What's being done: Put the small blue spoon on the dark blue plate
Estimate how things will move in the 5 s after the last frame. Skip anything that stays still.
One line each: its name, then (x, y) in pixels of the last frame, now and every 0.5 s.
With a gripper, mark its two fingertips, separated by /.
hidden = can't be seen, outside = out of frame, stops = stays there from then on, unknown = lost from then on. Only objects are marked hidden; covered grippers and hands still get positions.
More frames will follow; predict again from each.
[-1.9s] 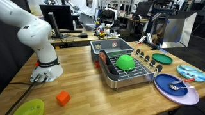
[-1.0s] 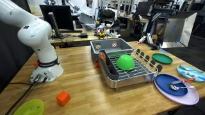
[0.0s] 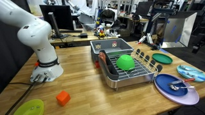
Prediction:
gripper: outside/(195, 53) outside/(191, 53) (196, 63)/(181, 57) (194, 67)/(179, 60) (194, 68)/(179, 61) (188, 71)/(177, 64) (185, 73)/(175, 65) (186, 74)/(177, 66) (183, 75)/(174, 68) (181, 75)/(175, 70) (179, 72)/(176, 70)

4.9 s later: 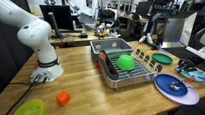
small blue-handled spoon: (186, 73) (187, 68) (186, 62) (185, 61) (188, 68) (189, 70) (183, 75) (178, 83) (171, 88) (170, 90) (170, 90)
gripper: (179, 73)/(176, 71) (182, 69)/(180, 67) (181, 64)/(178, 62) (182, 66)/(178, 64) (191, 74)/(187, 73) (192, 75)/(187, 73) (186, 79)/(182, 78) (186, 91)/(183, 90) (177, 94)/(174, 93) (179, 93)/(171, 92) (185, 87)/(172, 83)

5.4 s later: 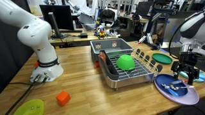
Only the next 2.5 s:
gripper: (189, 85)/(176, 80) (189, 85)/(176, 80) (189, 85)/(176, 80) (189, 84)/(176, 79) (187, 84)/(174, 79) (186, 84)/(172, 80)

